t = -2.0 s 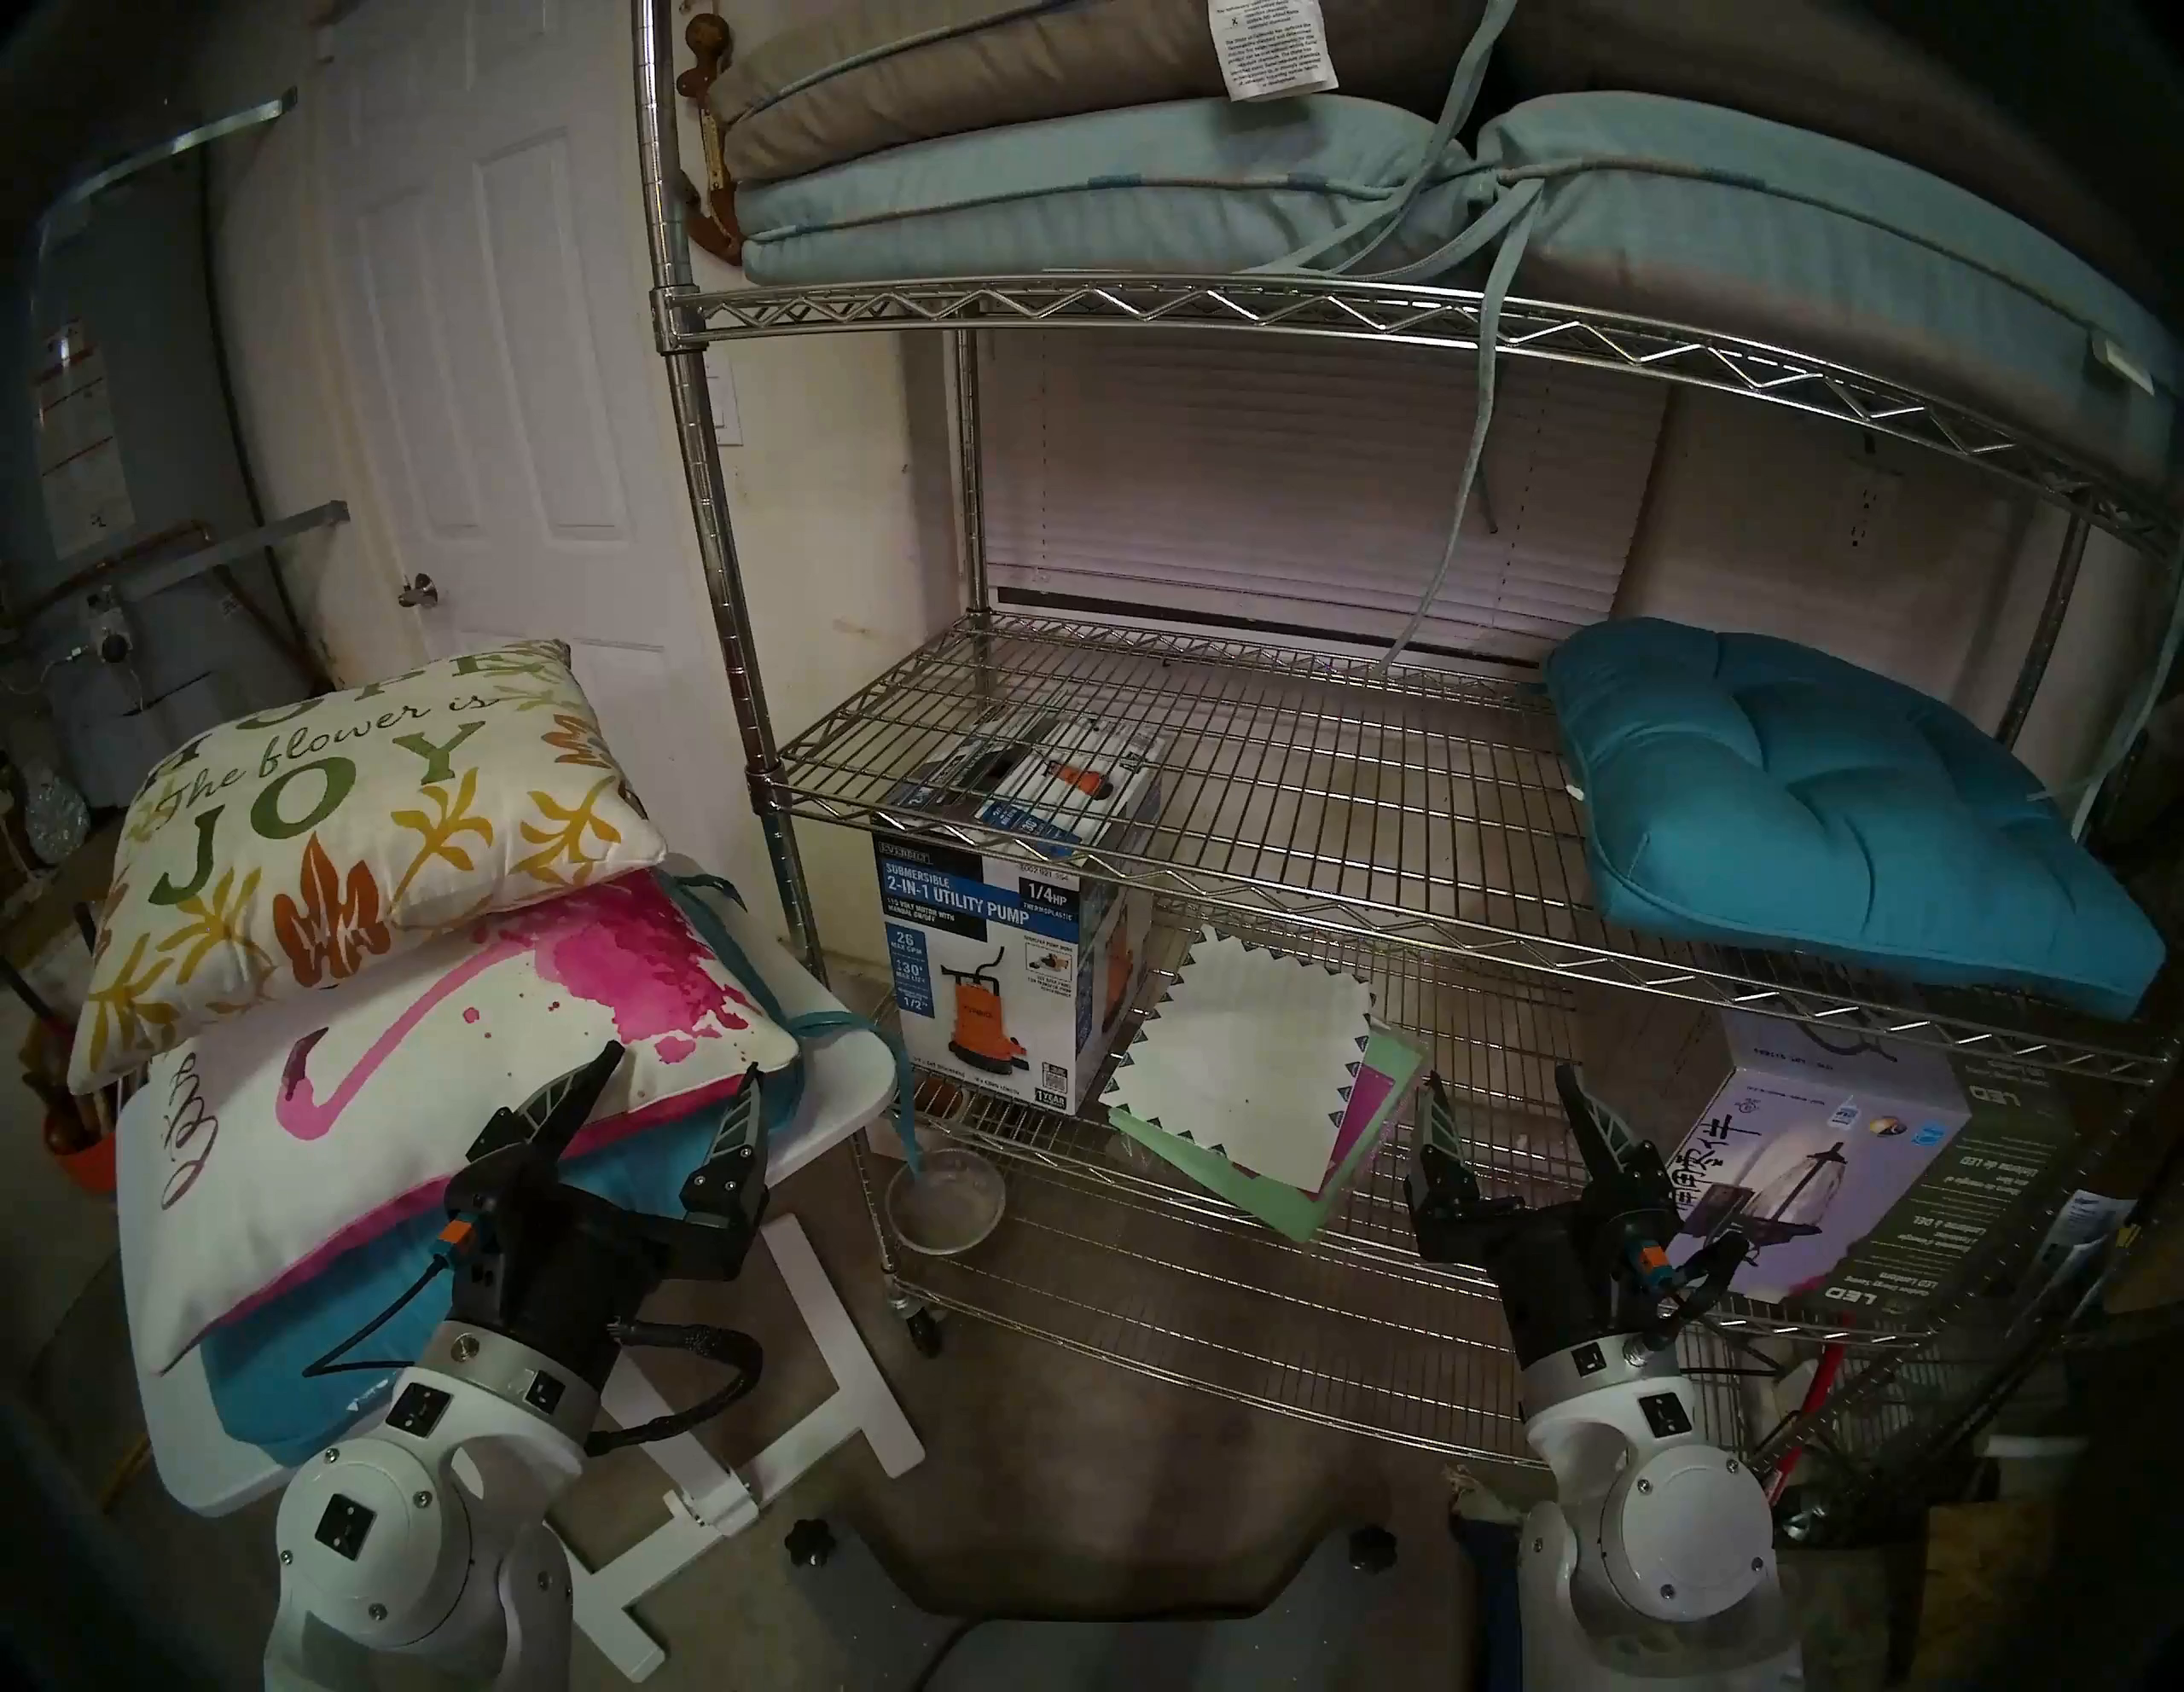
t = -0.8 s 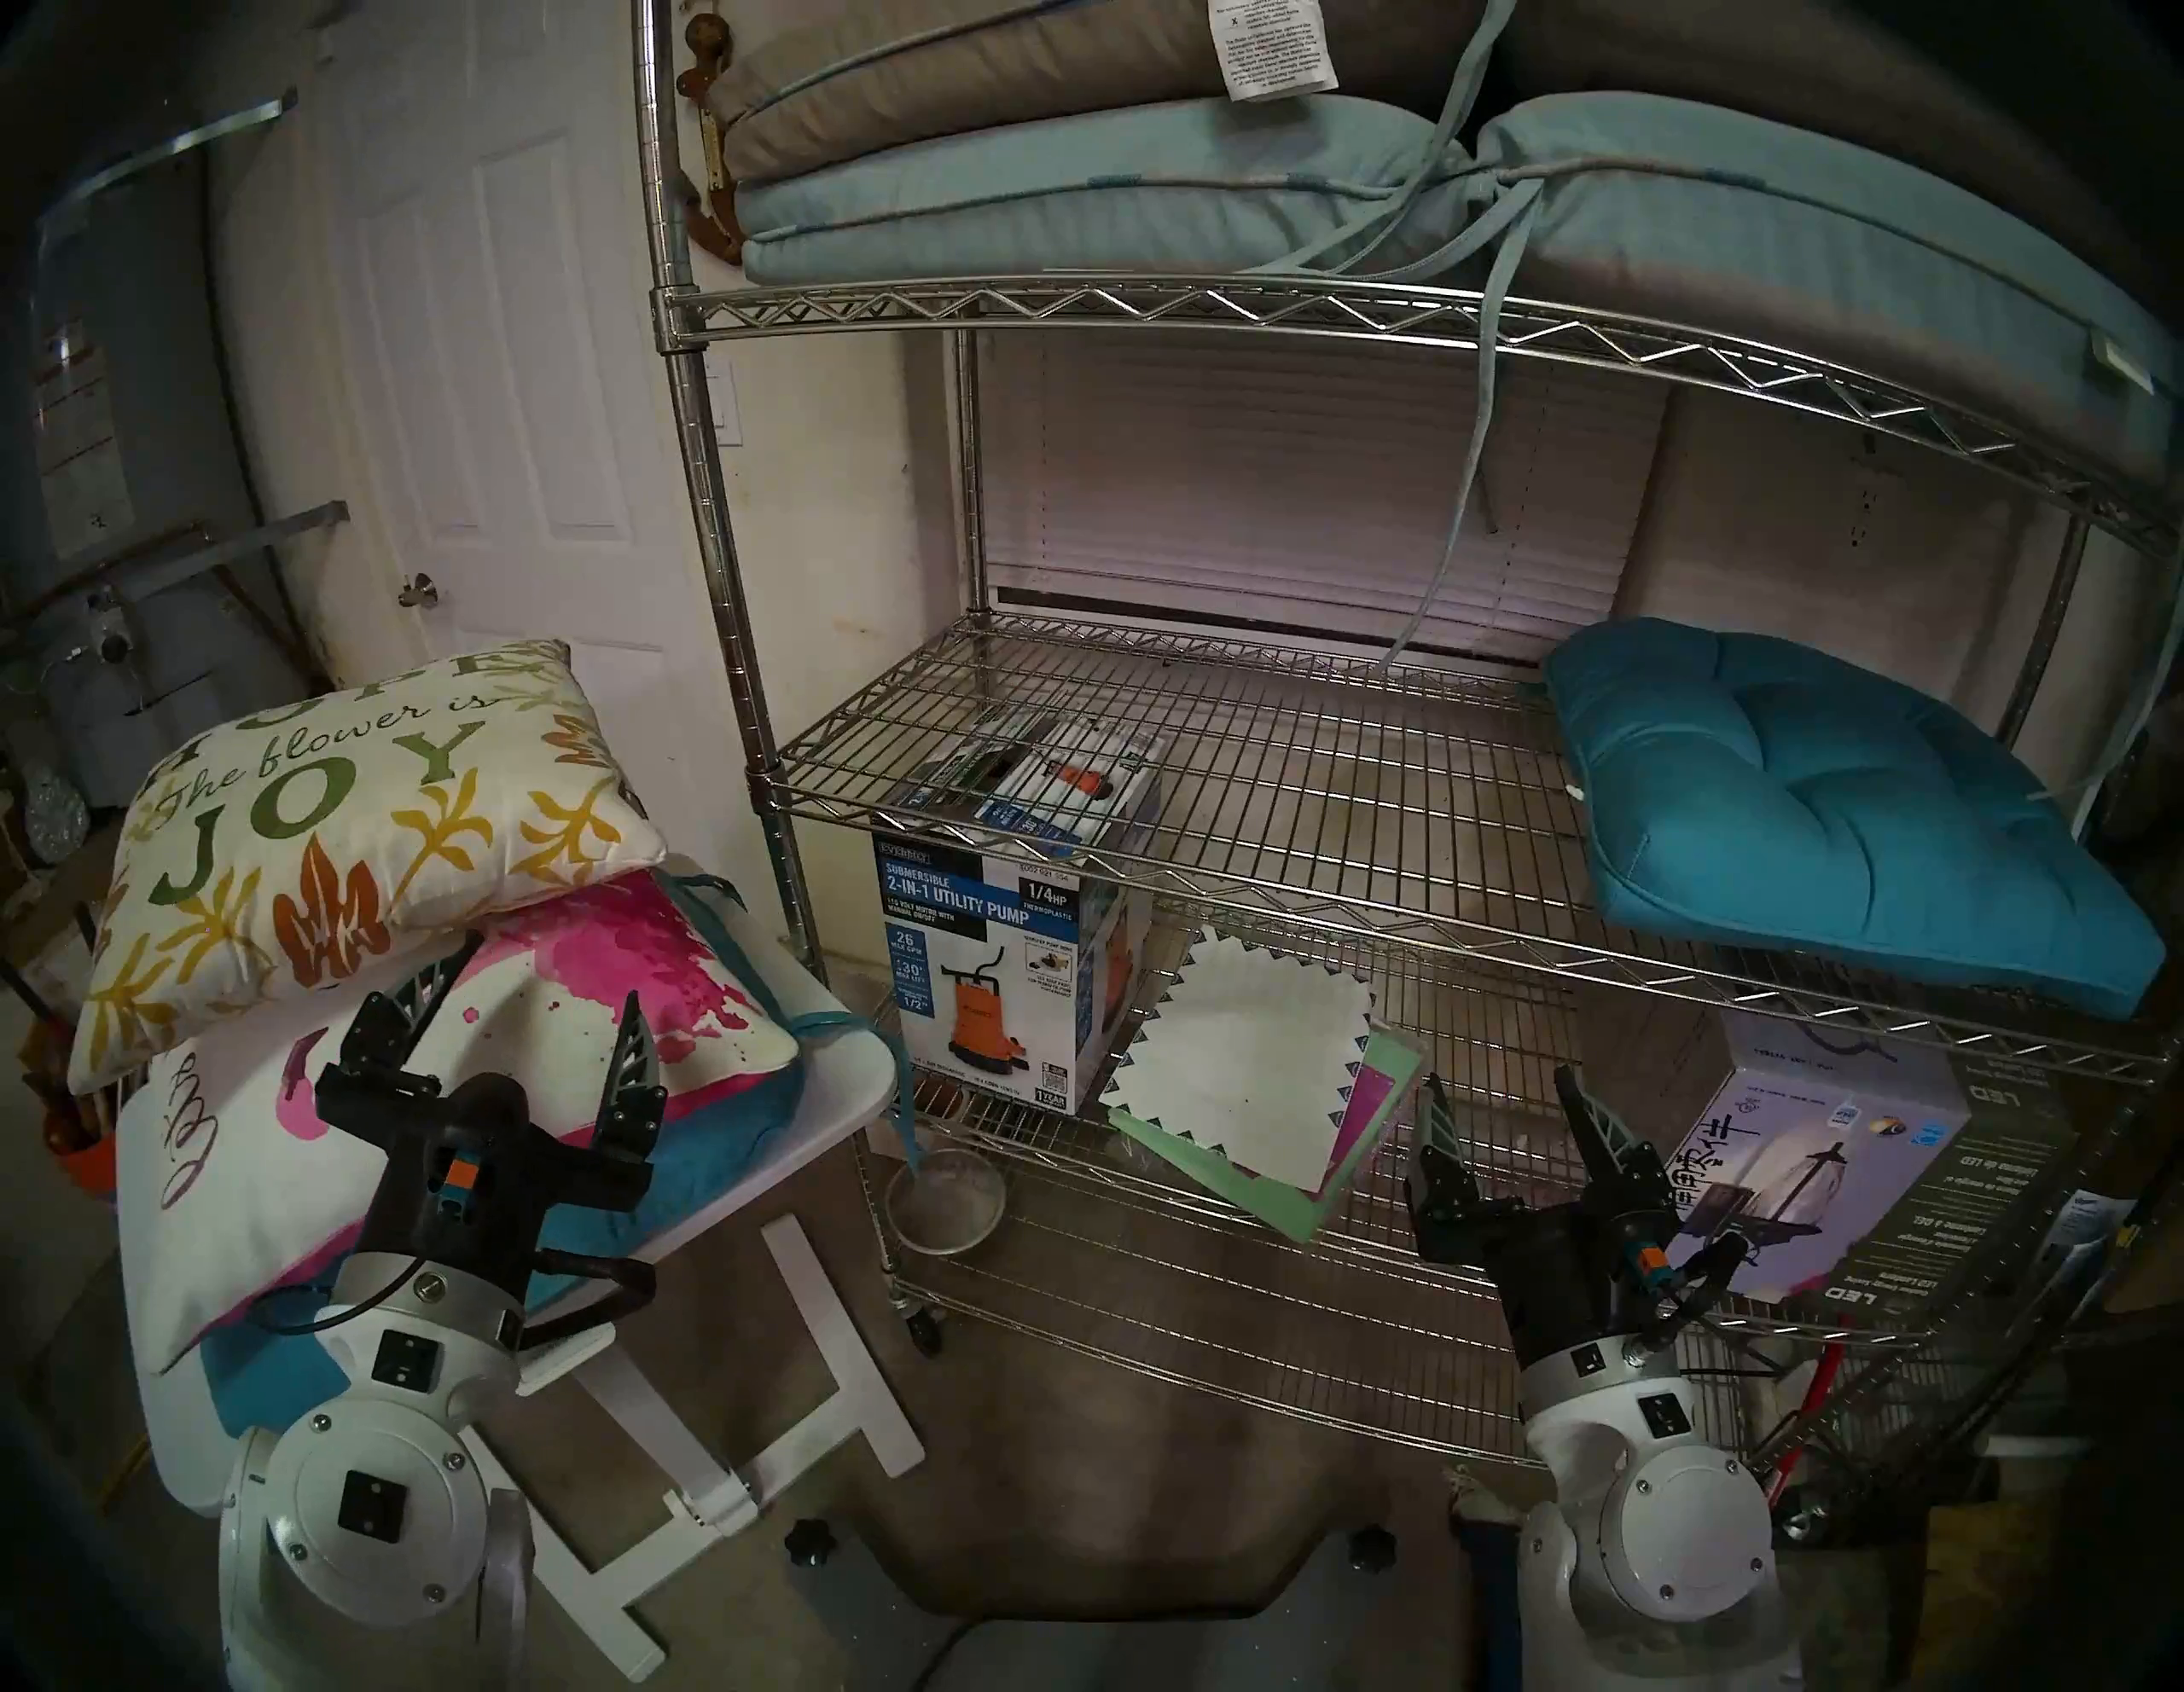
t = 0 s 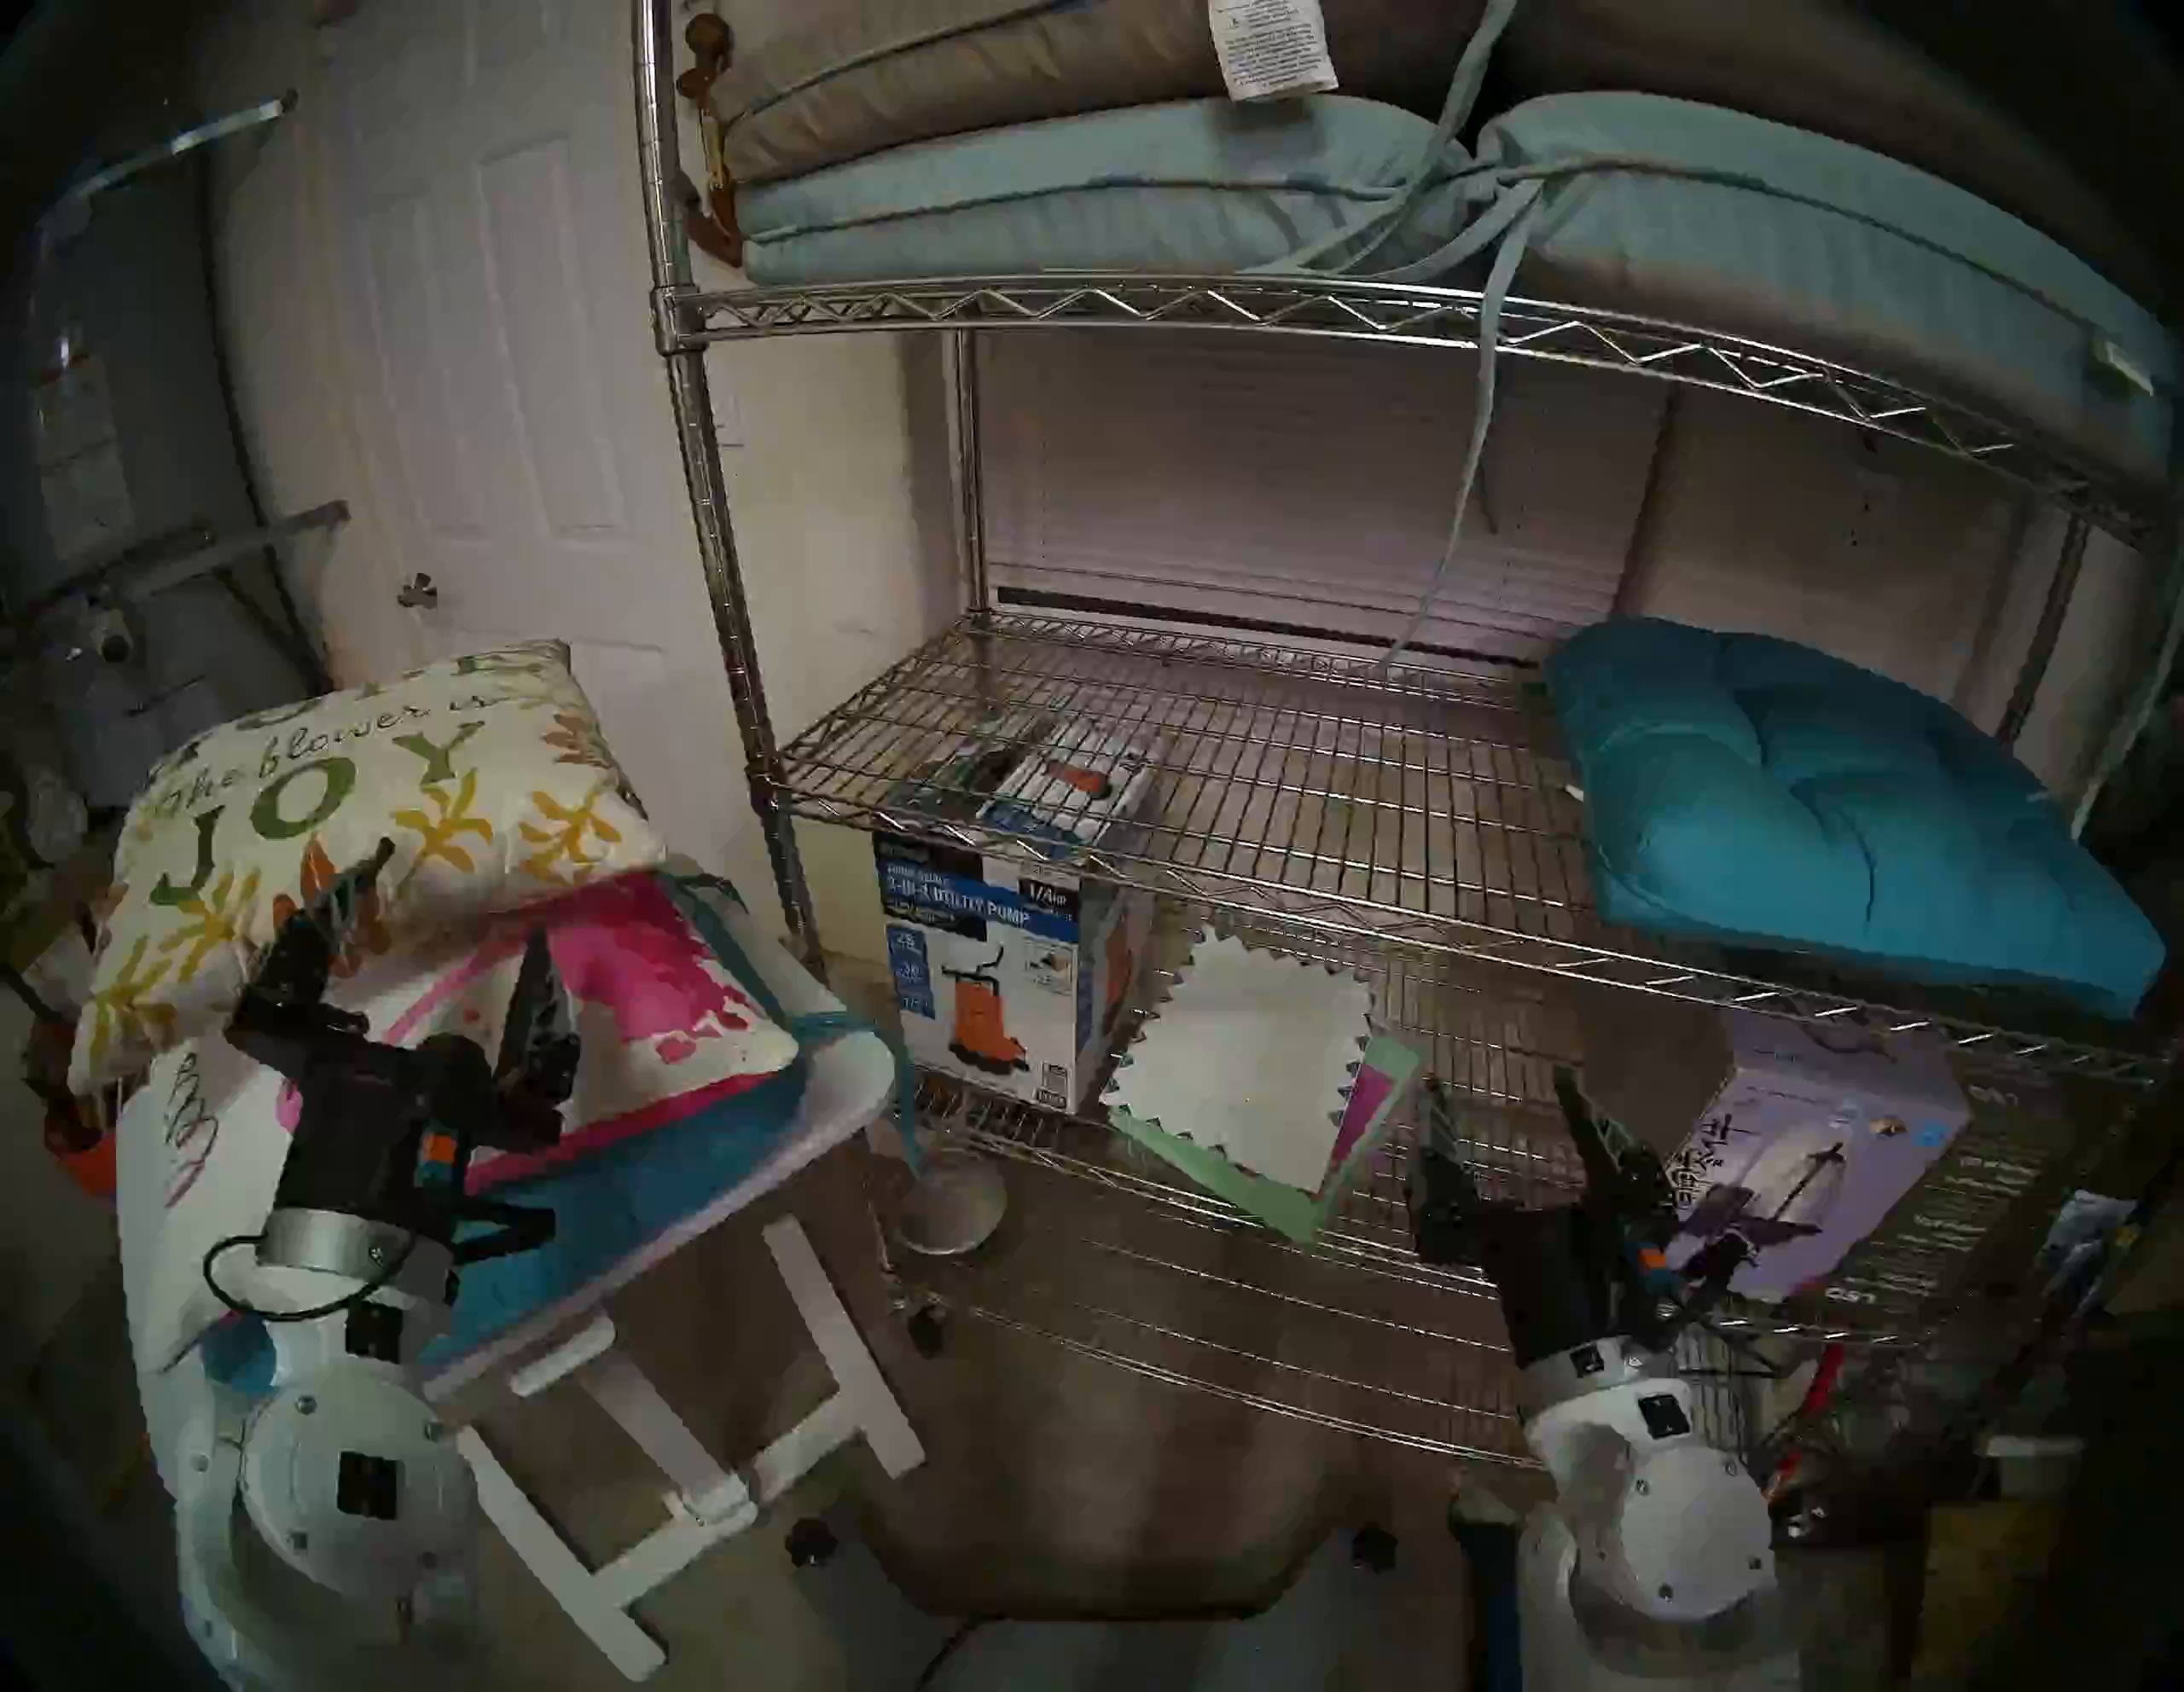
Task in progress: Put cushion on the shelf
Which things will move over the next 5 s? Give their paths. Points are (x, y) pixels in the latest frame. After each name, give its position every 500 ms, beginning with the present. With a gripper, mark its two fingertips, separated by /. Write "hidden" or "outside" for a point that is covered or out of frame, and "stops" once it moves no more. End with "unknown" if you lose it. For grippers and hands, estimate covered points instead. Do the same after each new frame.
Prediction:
floral JOY cushion: (348, 836) (348, 836) (339, 836) (332, 836) (338, 834) (354, 824) (433, 802) (513, 779) (602, 766) (693, 756) (784, 746)
robot's left gripper: (384, 864)/(531, 934) (275, 843)/(413, 921) (227, 877)/(345, 964) (239, 867)/(348, 961) (265, 864)/(369, 960) (324, 898)/(335, 907) (482, 870)/(494, 879) (563, 768)/(575, 778) (681, 719)/(693, 730) (861, 717)/(872, 728) (926, 692)/(935, 704)

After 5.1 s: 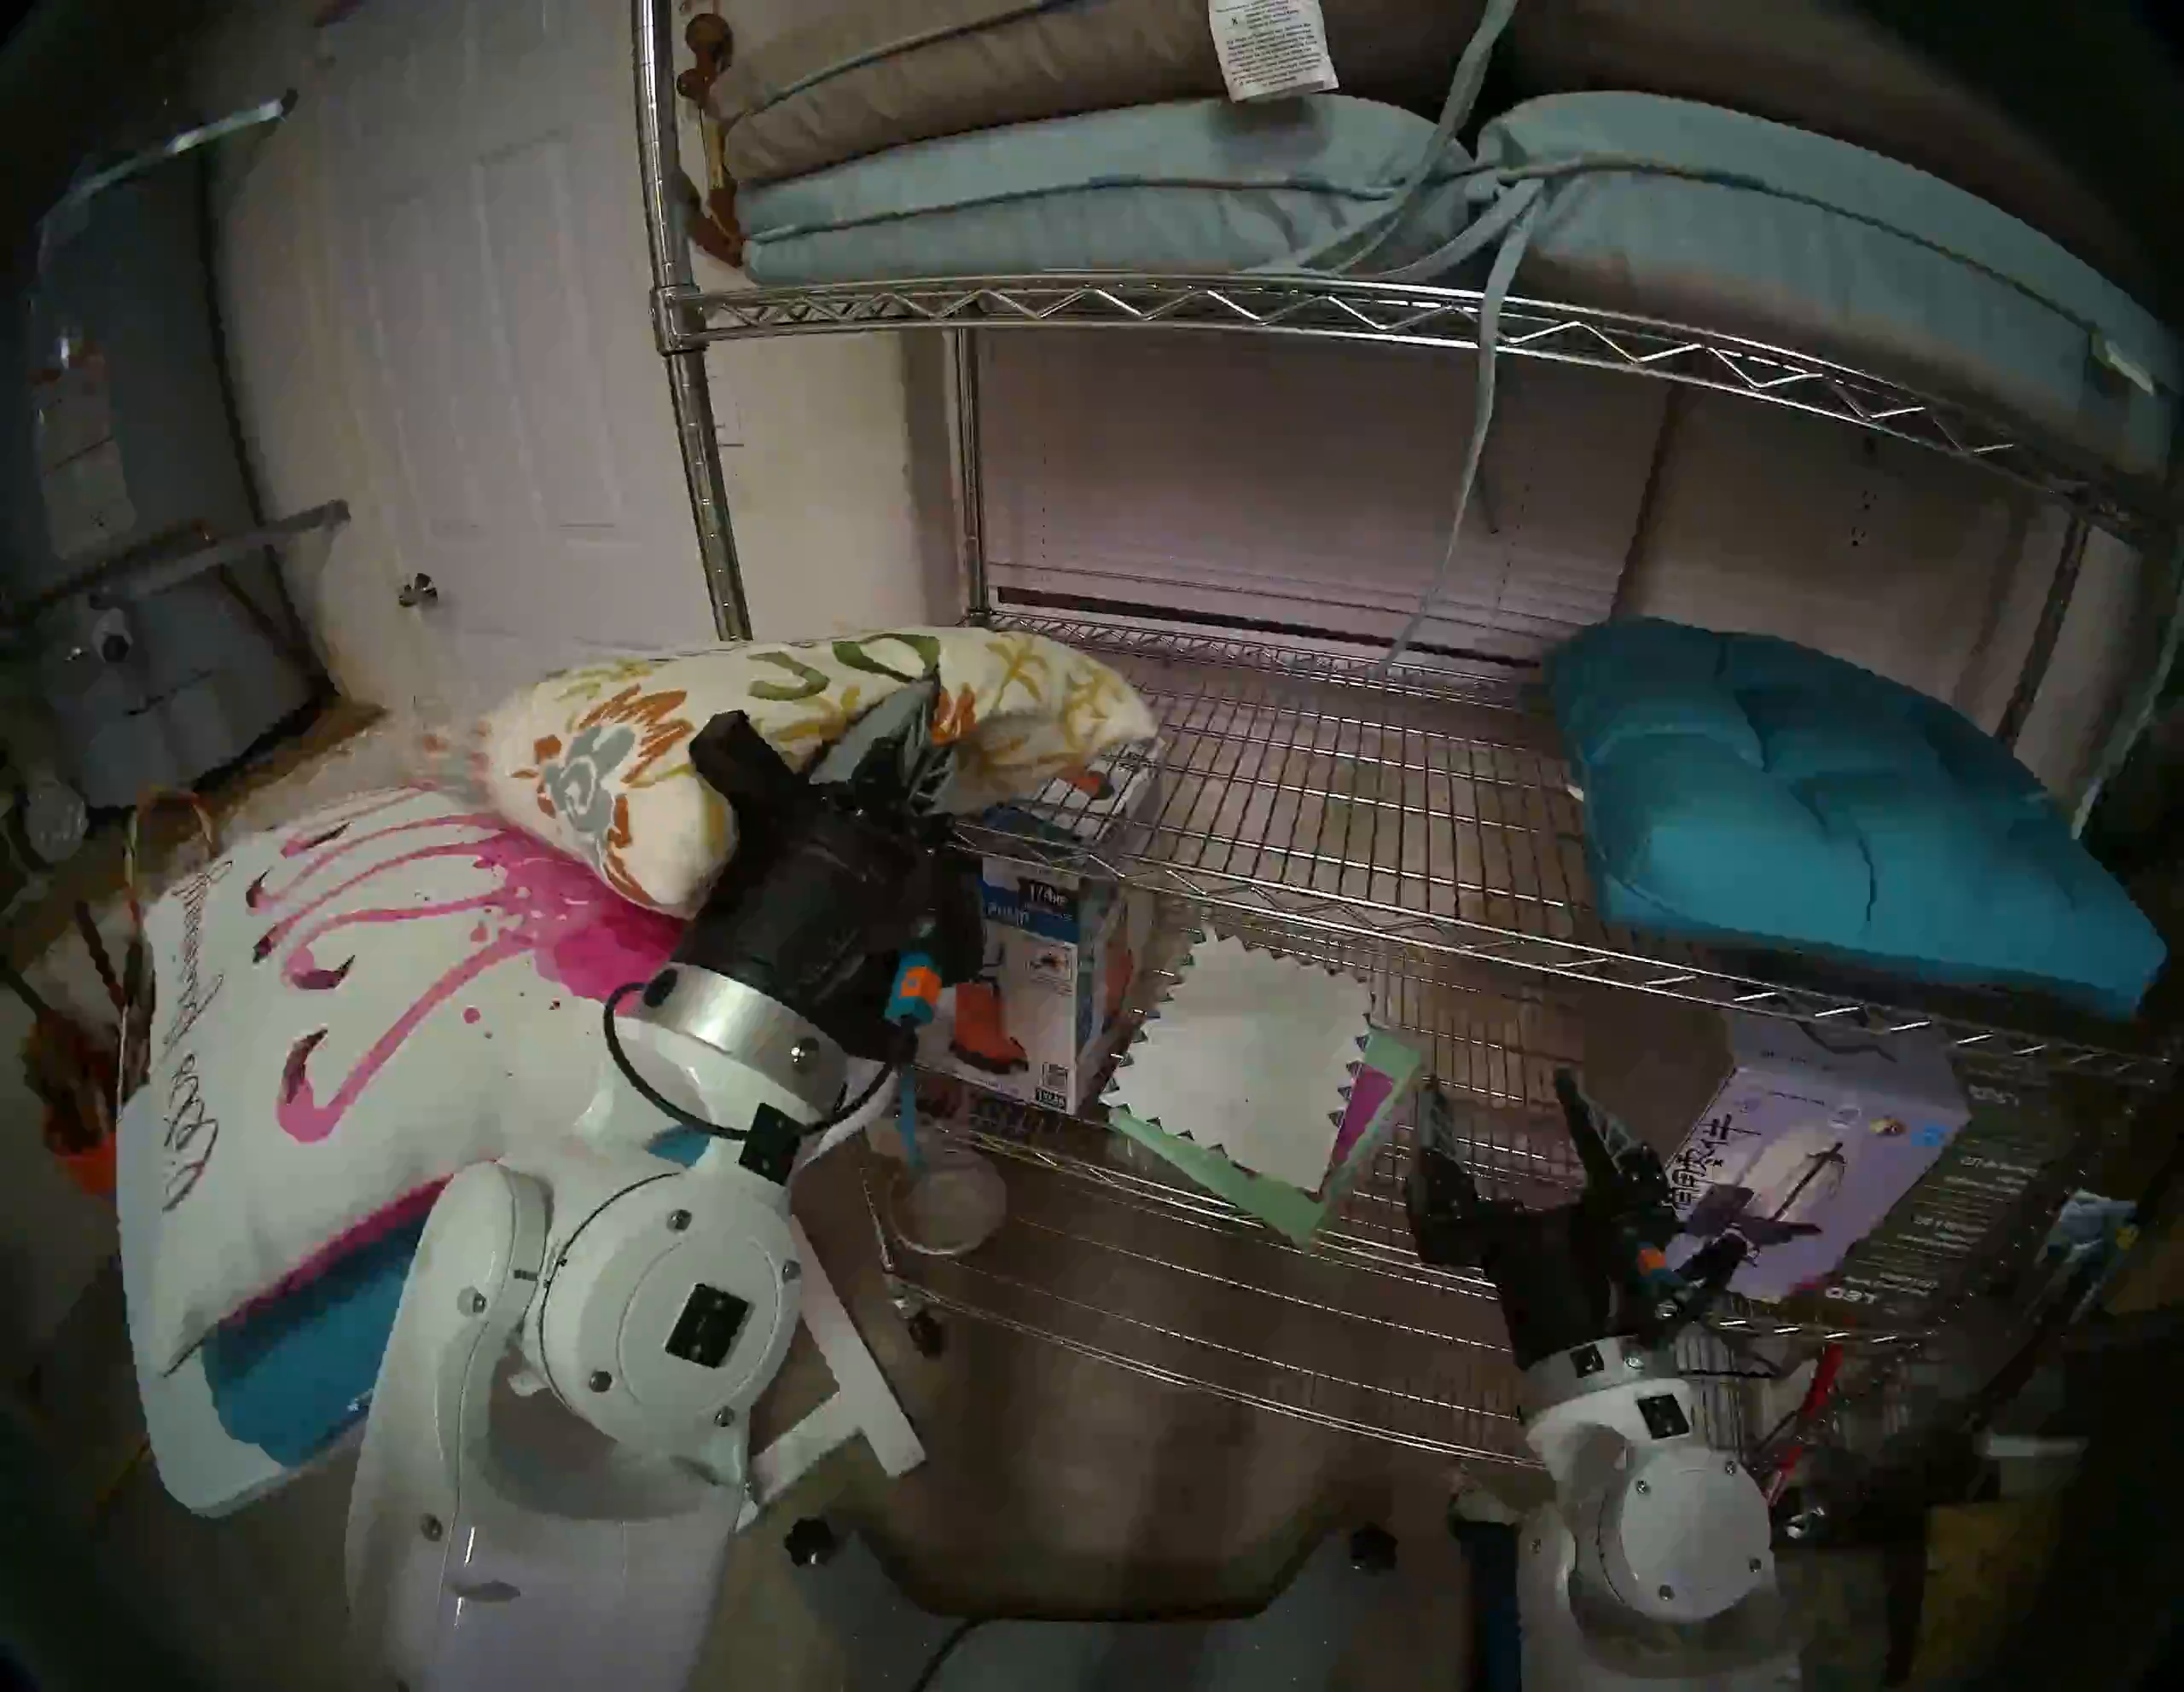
floral JOY cushion: (802, 744) (881, 710) (960, 675) (1037, 646) (1106, 638) (1057, 626) (1072, 618) (1091, 634) (1102, 699) stops
robot's left gripper: (944, 689)/(953, 700) (1018, 636)/(1025, 649) (970, 582)/(976, 593) (1058, 523)/(1061, 534) (1087, 505)/(1089, 515) (1038, 515)/(1039, 524) (1060, 547)/(1060, 554) (1055, 523)/(1073, 594) (1011, 619)/(1062, 709) (987, 638)/(1053, 731) (920, 616)/(998, 714)

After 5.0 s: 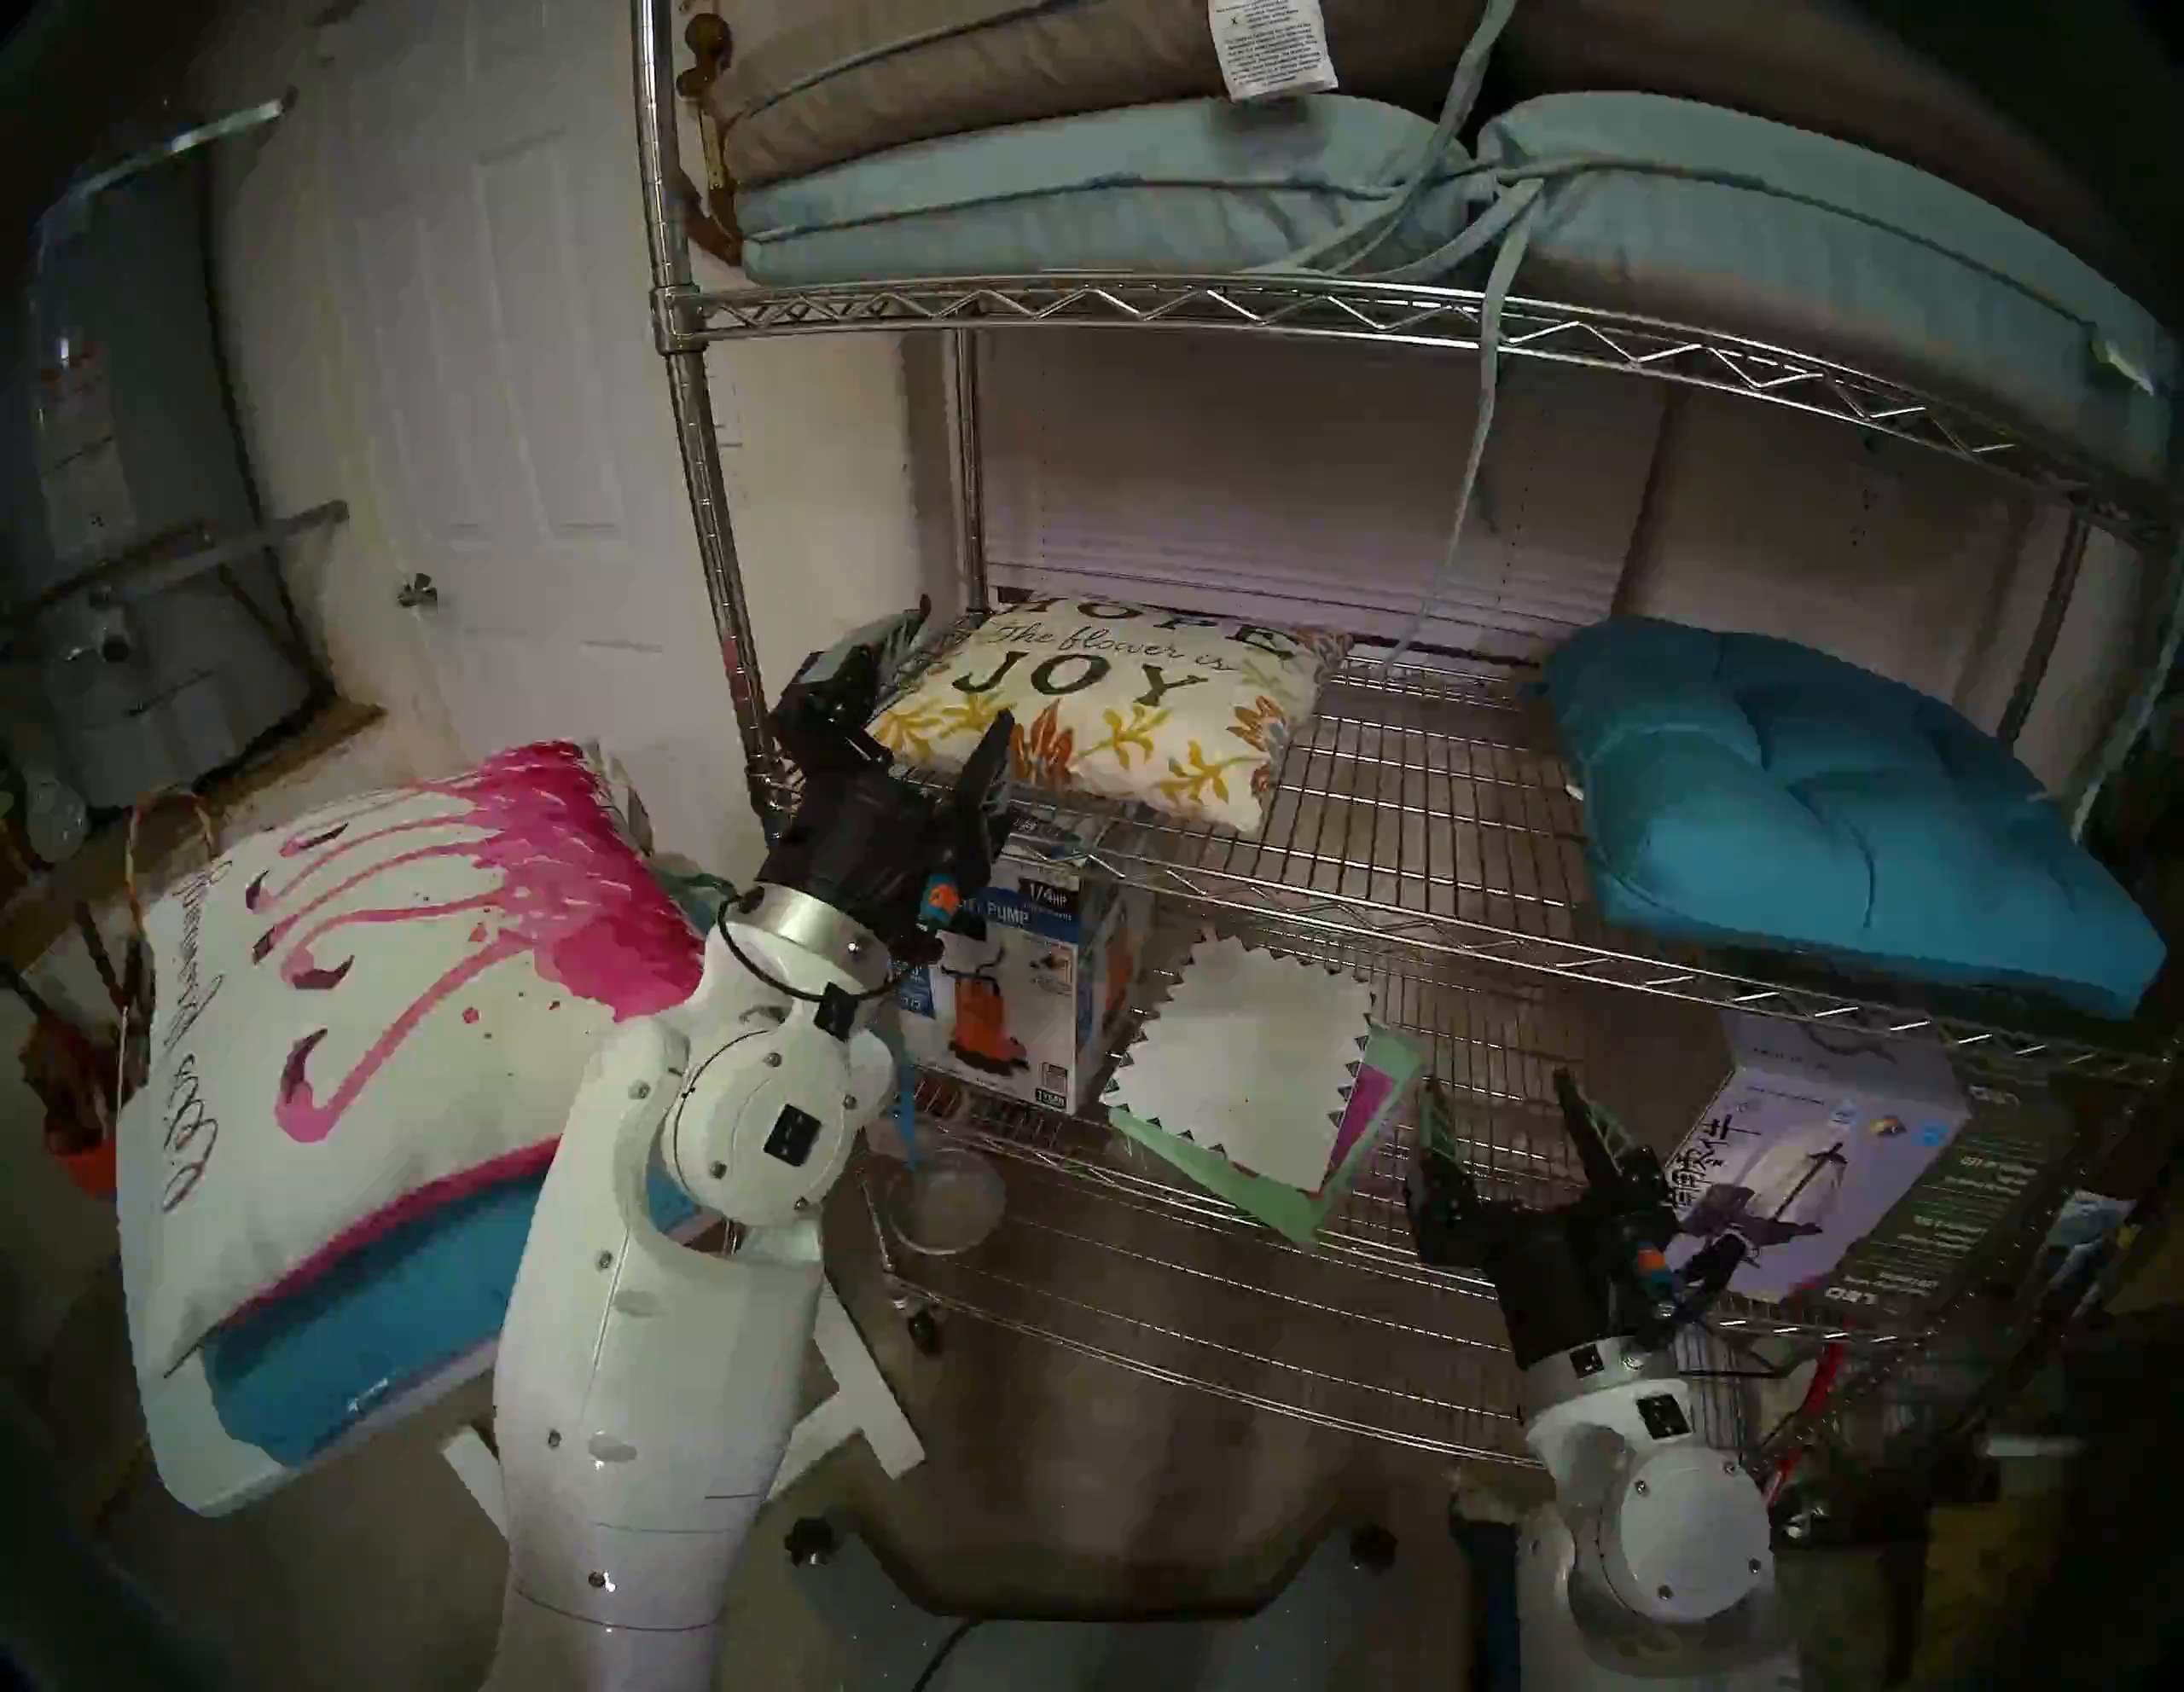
robot's left gripper: (920, 616)/(998, 714) (835, 615)/(921, 722) (749, 625)/(841, 744) (700, 668)/(795, 785) stops
robot's right gripper: (1552, 1085)/(1434, 1086) (1552, 1086)/(1434, 1086) (1552, 1085)/(1434, 1085) (1552, 1085)/(1434, 1085) (1552, 1085)/(1434, 1085) (1552, 1085)/(1434, 1085) (1552, 1085)/(1434, 1085) (1512, 1062)/(1396, 1061) (1395, 978)/(1281, 979) (1354, 887)/(1240, 882) (1314, 837)/(1223, 797)

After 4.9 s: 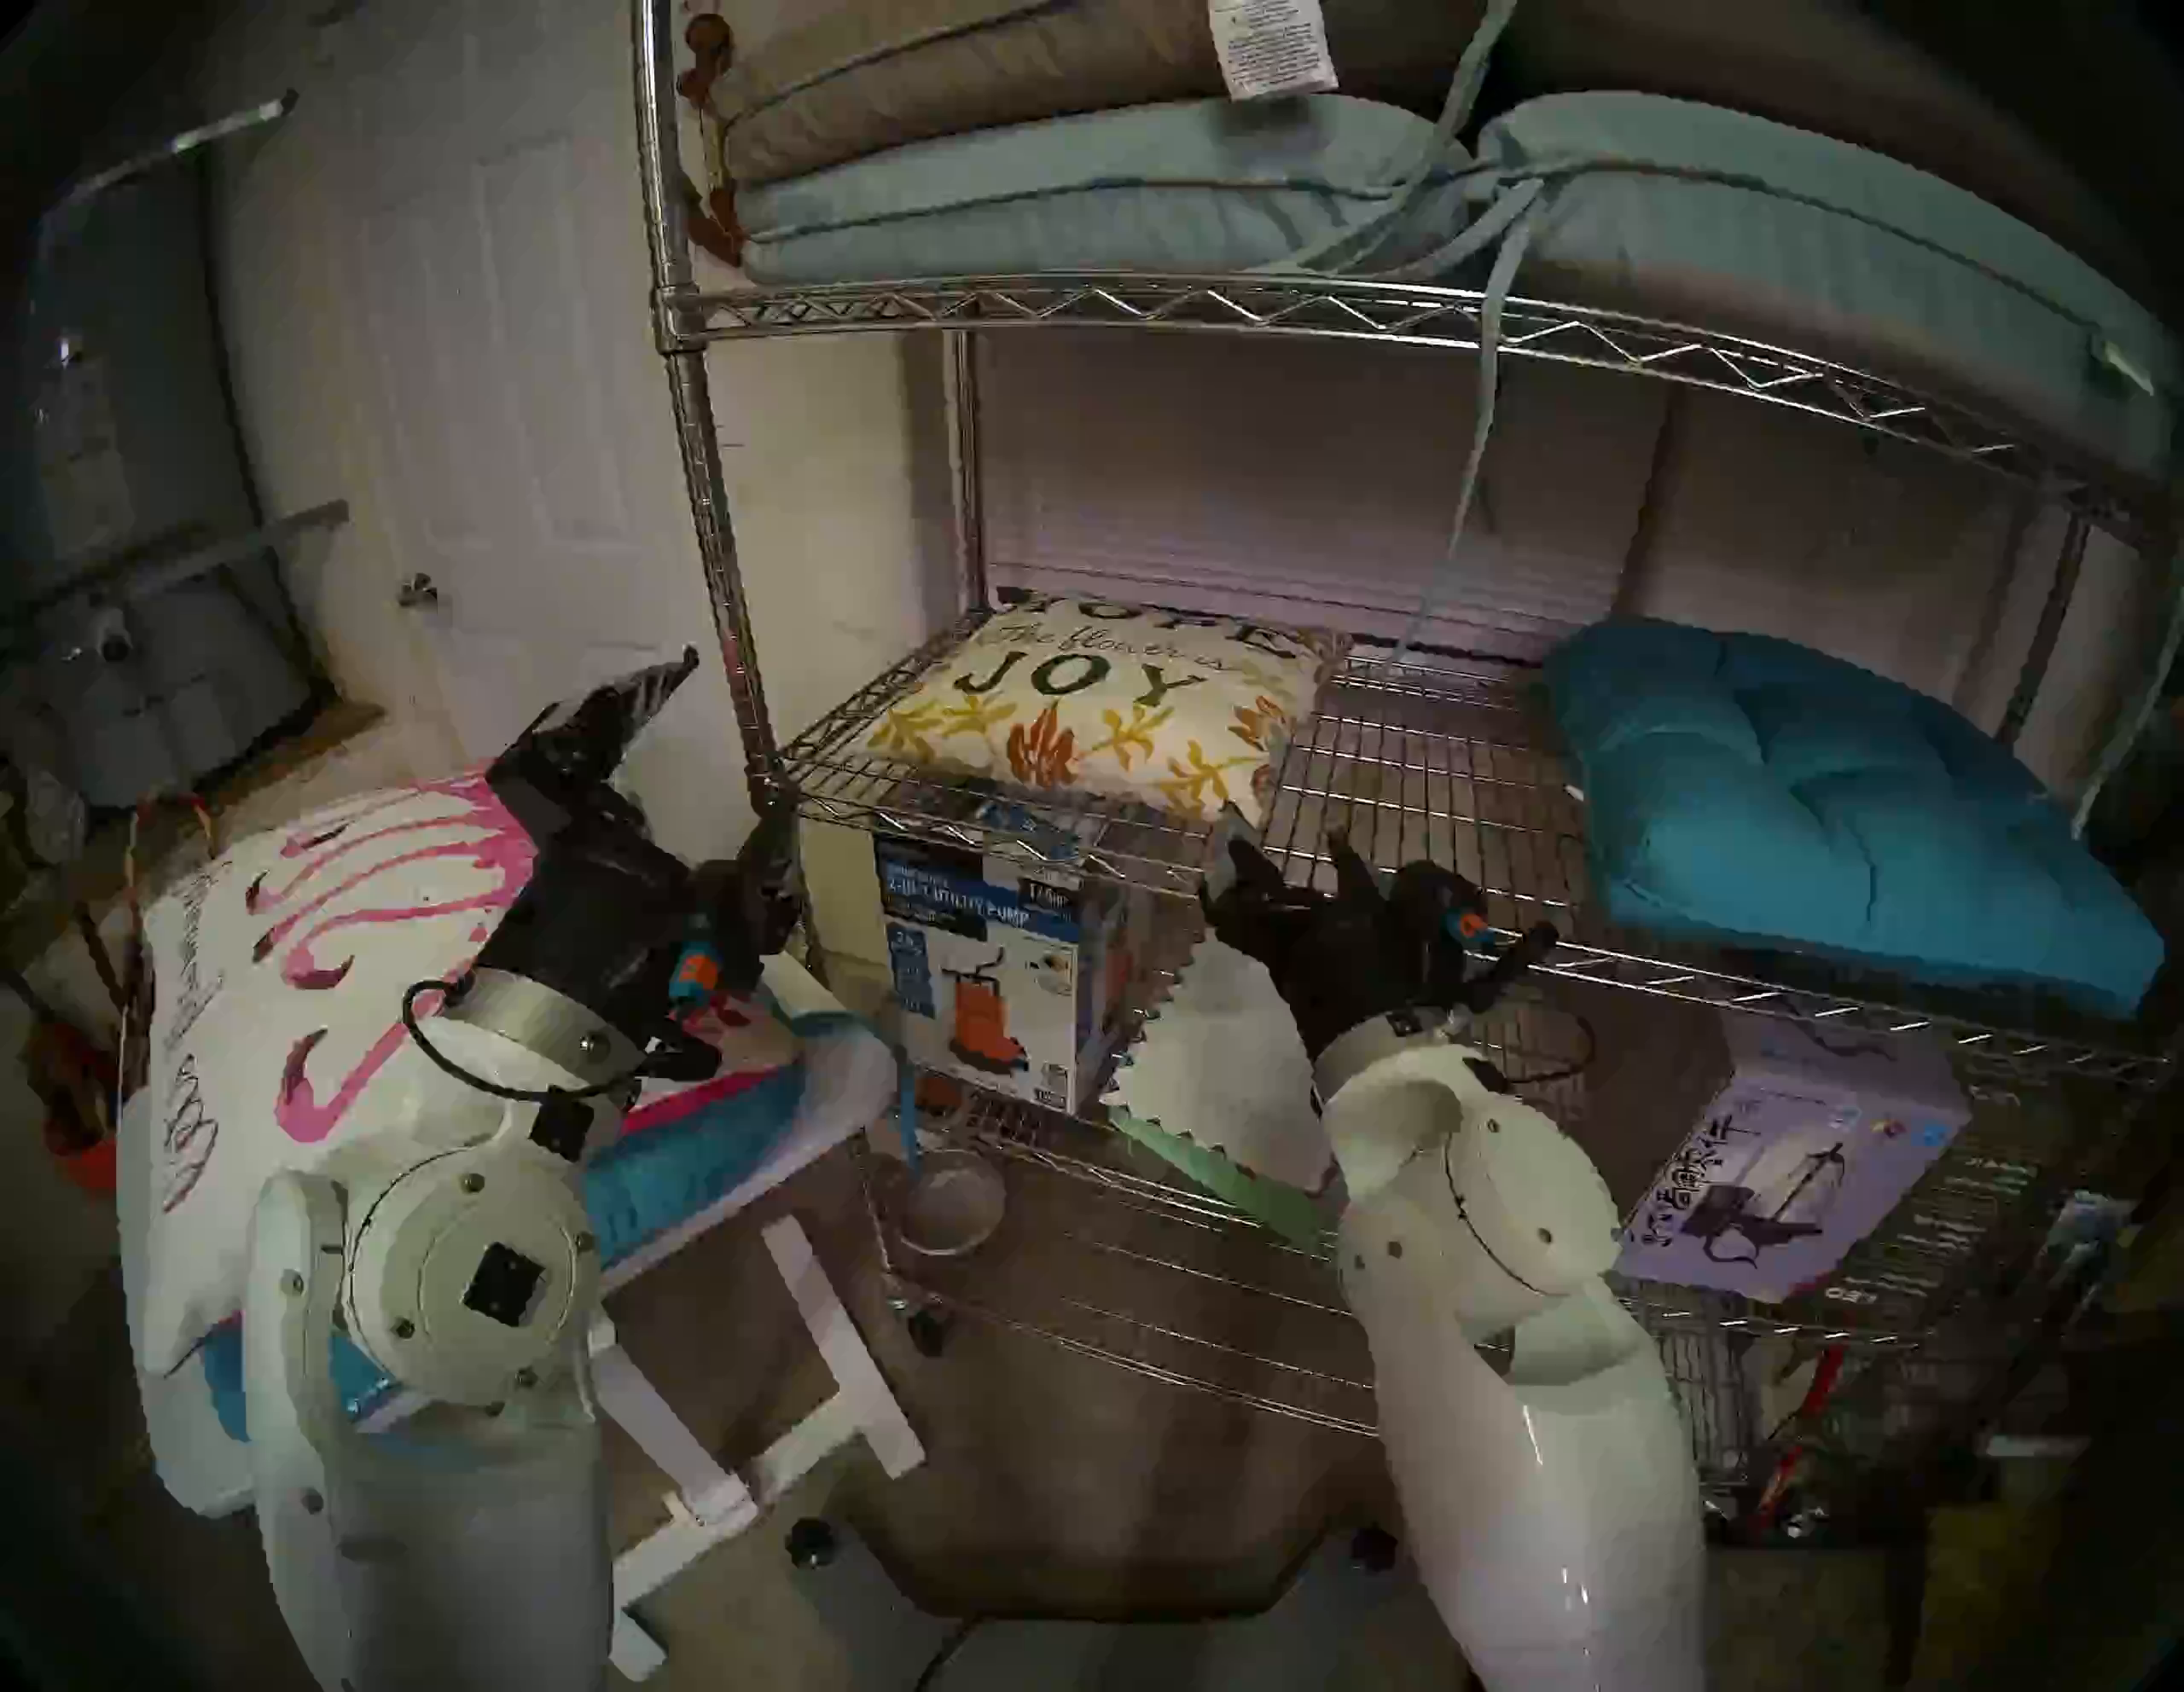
floral JOY cushion: (1102, 706) (1102, 706) (1099, 699) (1095, 686) (1092, 672) (1208, 687) (1324, 703) (1465, 720) (1616, 696) (1730, 681) (1785, 689)
robot's right gripper: (1325, 841)/(1228, 808) (1251, 839)/(1178, 785) (1240, 782)/(1173, 722) (1200, 757)/(1136, 697) (1193, 691)/(1191, 689) (1302, 670)/(1300, 668) (1540, 663)/(1538, 662) (1731, 656)/(1729, 654) (1869, 681)/(1868, 678) (1974, 711)/(1972, 709) (2009, 746)/(2008, 743)

